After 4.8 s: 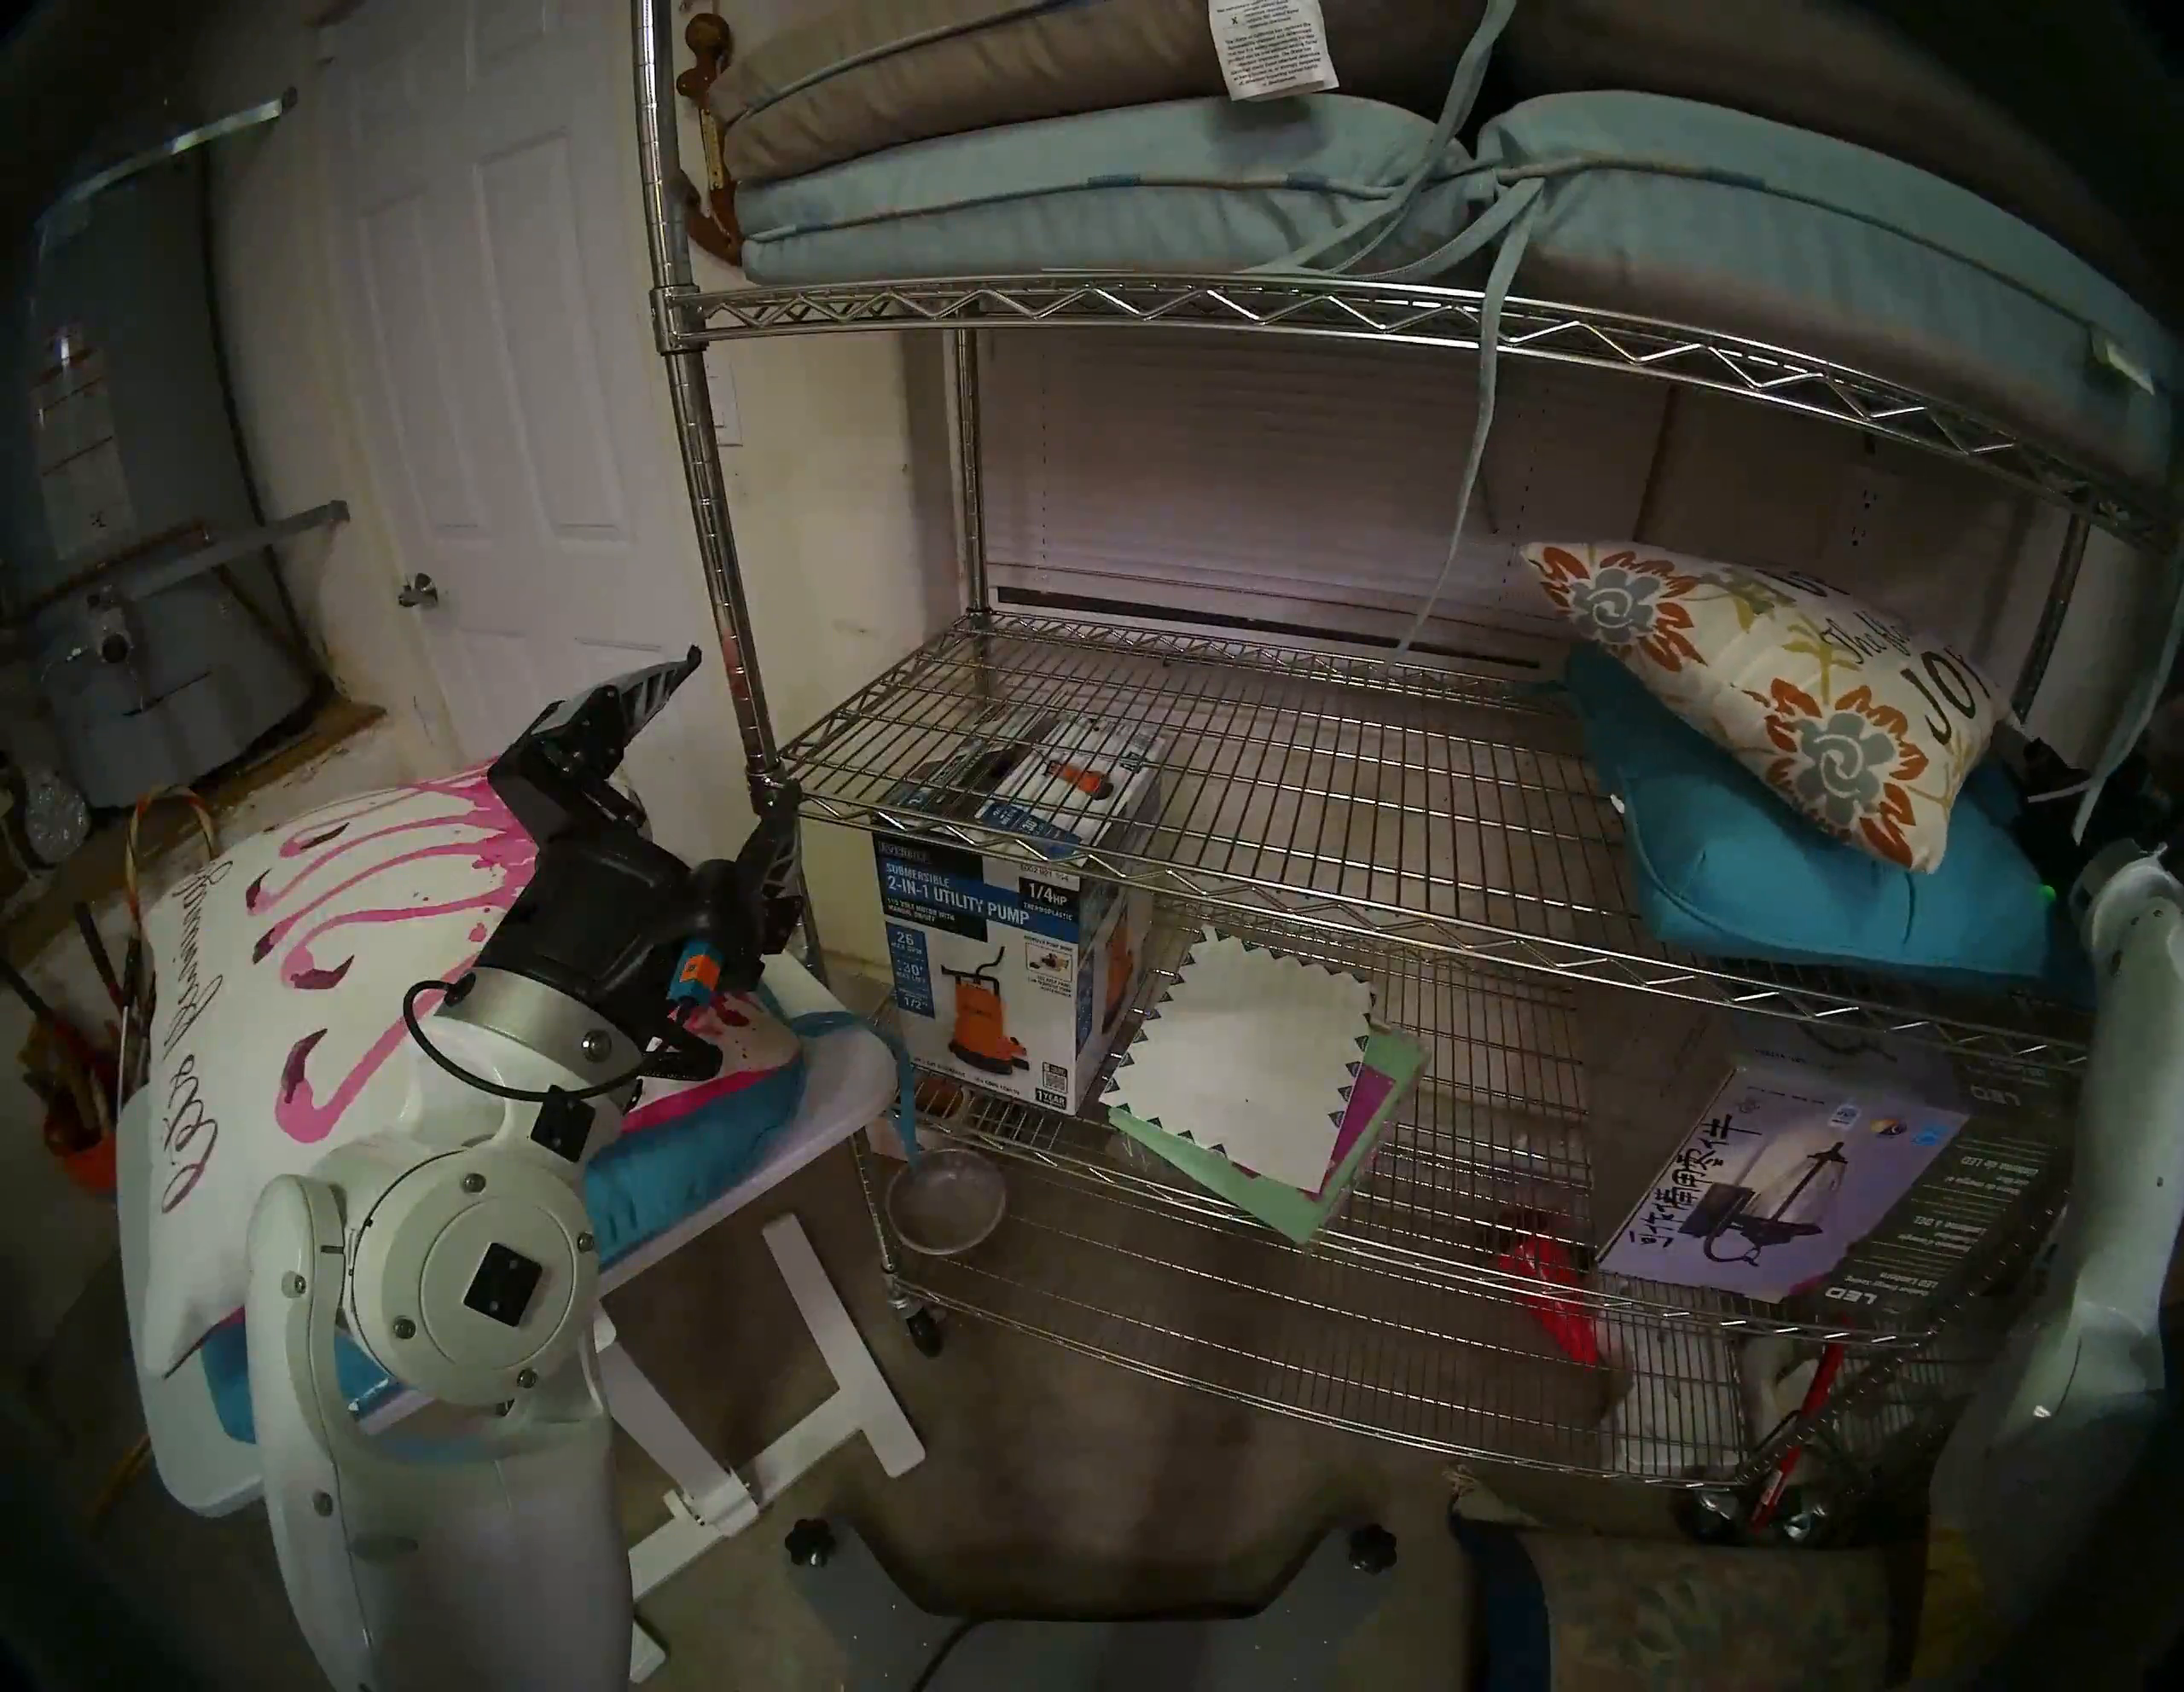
robot's left gripper: (690, 671)/(786, 787) (690, 670)/(786, 787) (690, 670)/(786, 786) (690, 670)/(787, 786) (691, 670)/(787, 786) (691, 670)/(787, 786) (691, 670)/(787, 786) (691, 670)/(787, 786) (704, 677)/(798, 793) (928, 705)/(999, 830) (1107, 730)/(1156, 864)
robot's right gripper: (1996, 734)/(1995, 732) (2022, 757)/(2021, 755) (2030, 769)/(2020, 729) (2027, 787)/(2017, 756) (2027, 779)/(2030, 743) (2008, 781)/(2027, 736) (1997, 762)/(2023, 713) stops

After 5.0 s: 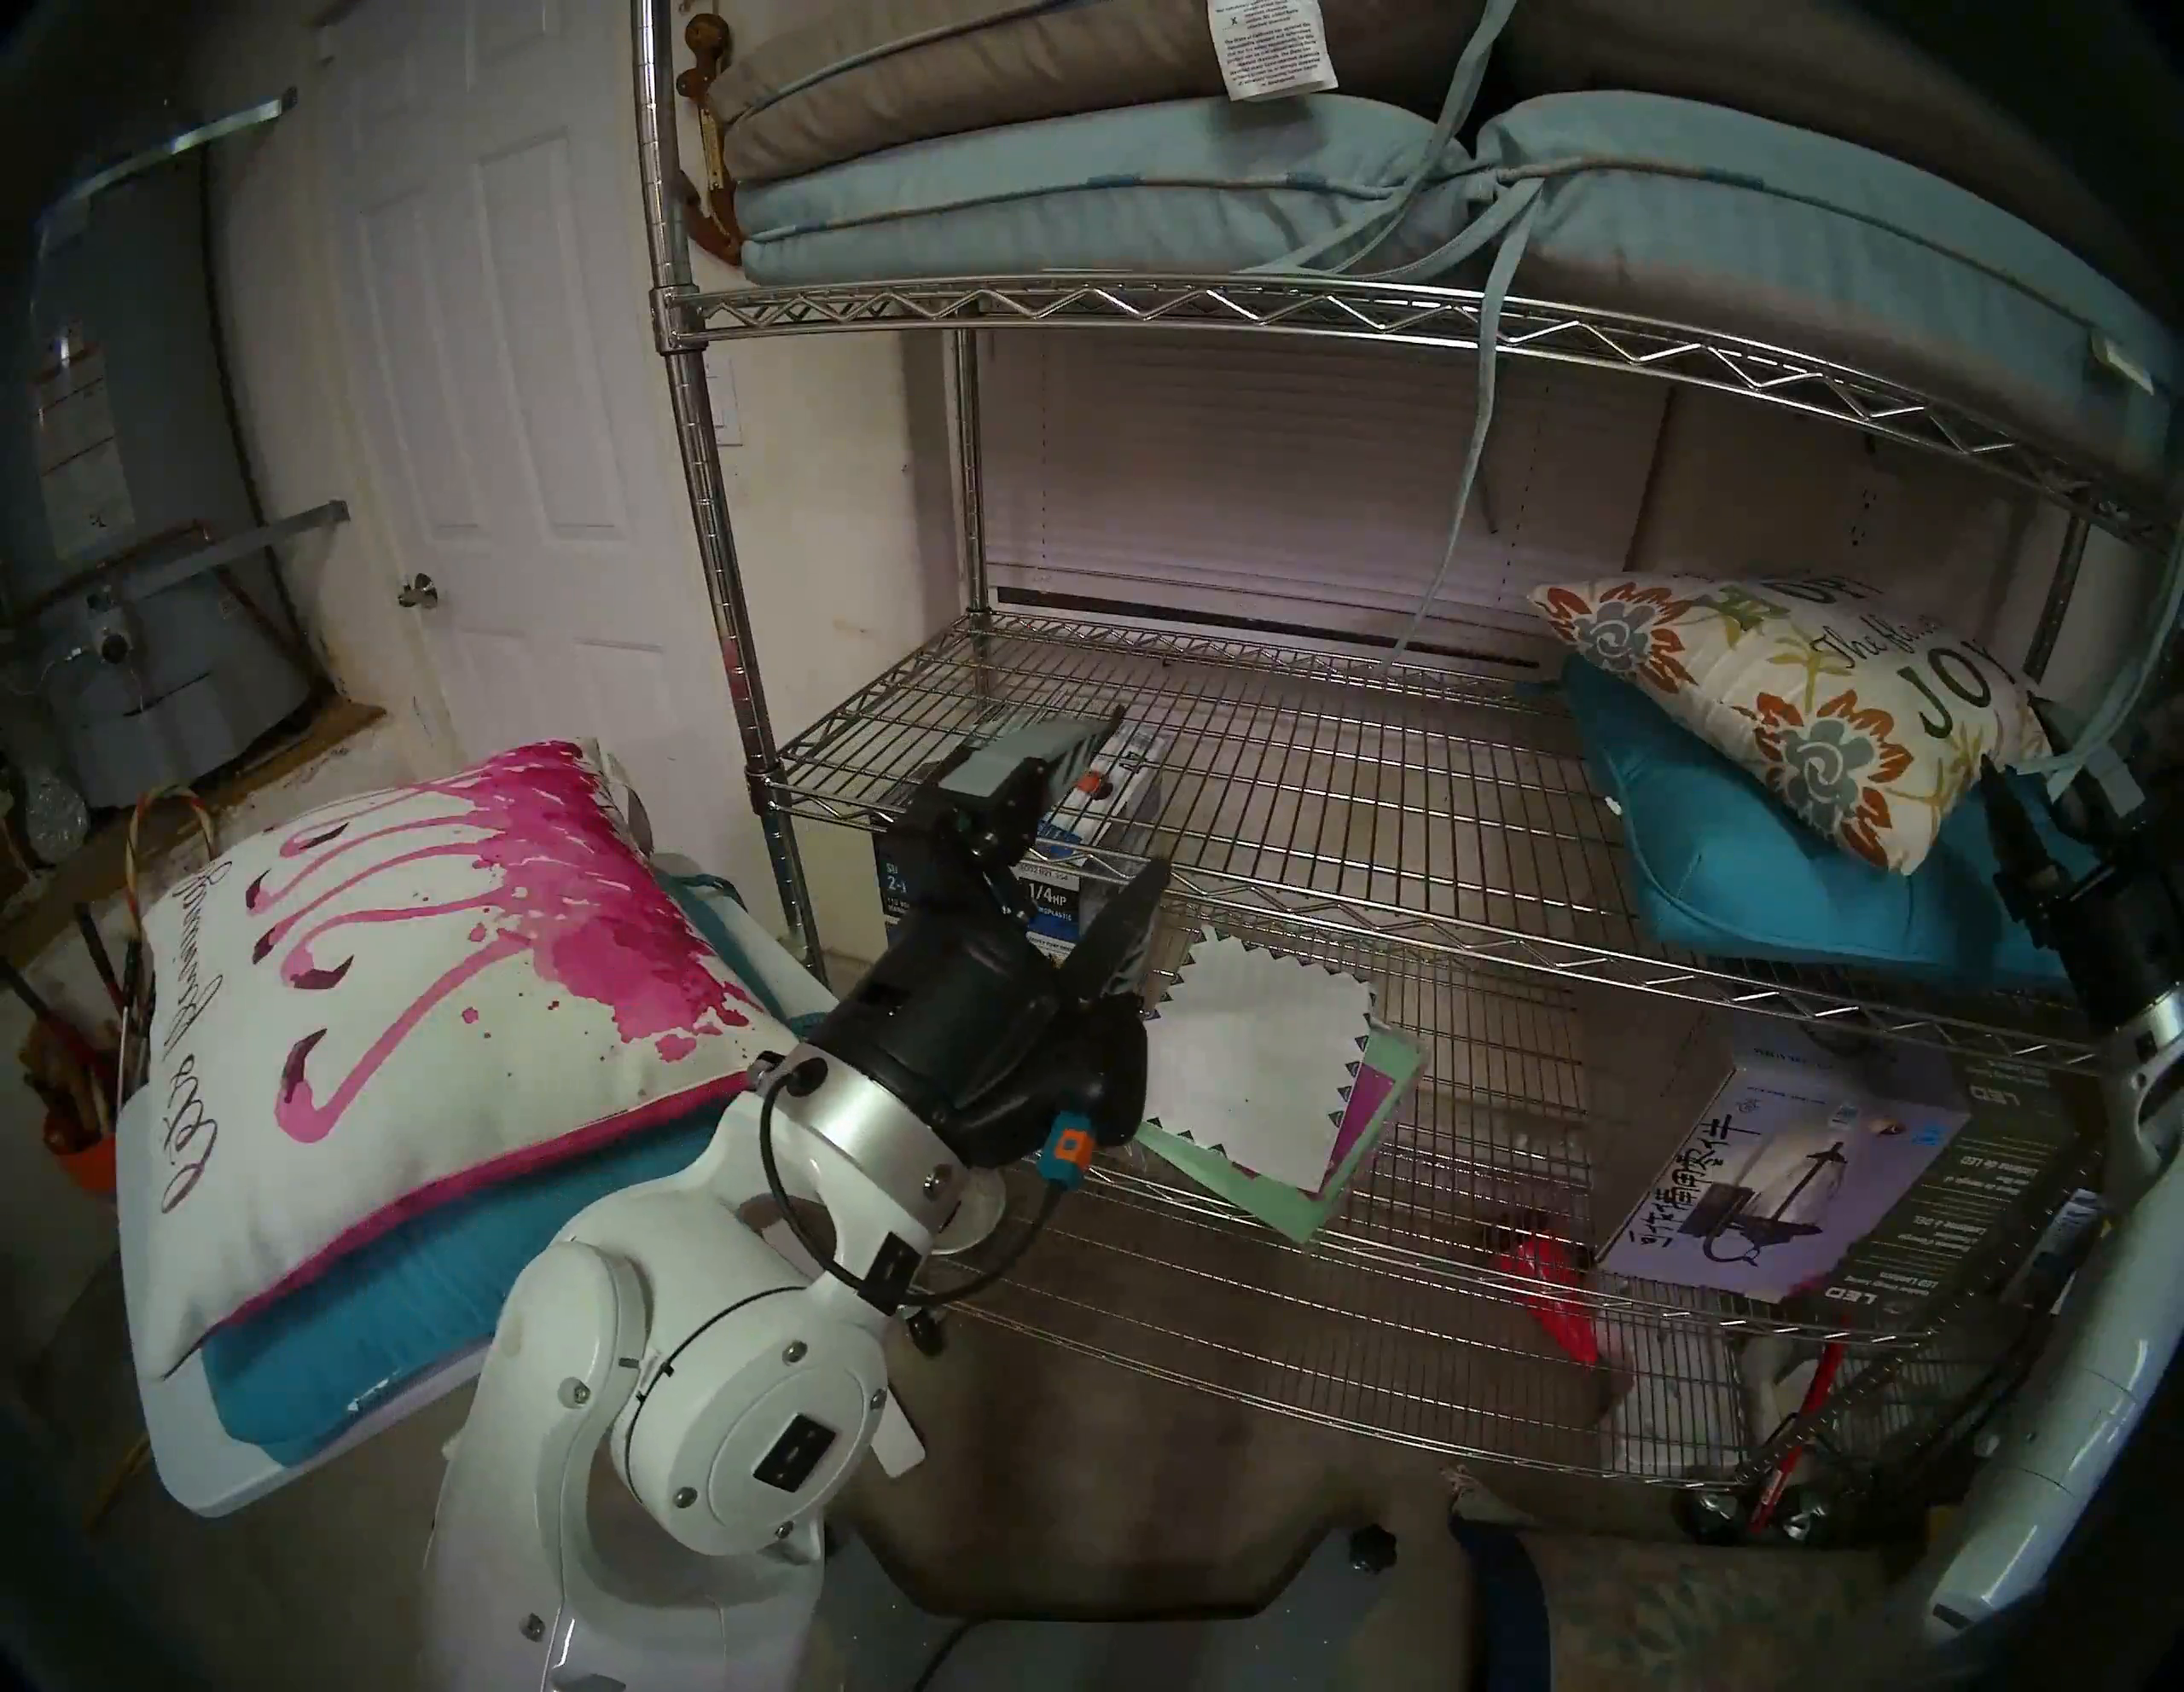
robot's left gripper: (1107, 730)/(1156, 864) (1111, 734)/(1150, 865) (1071, 737)/(1110, 860) (1000, 758)/(1037, 872) (910, 810)/(946, 915) (784, 887)/(819, 983) (657, 974)/(694, 1065) (527, 1074)/(562, 1163) (377, 1191)/(414, 1282) (243, 1274)/(290, 1366) outside

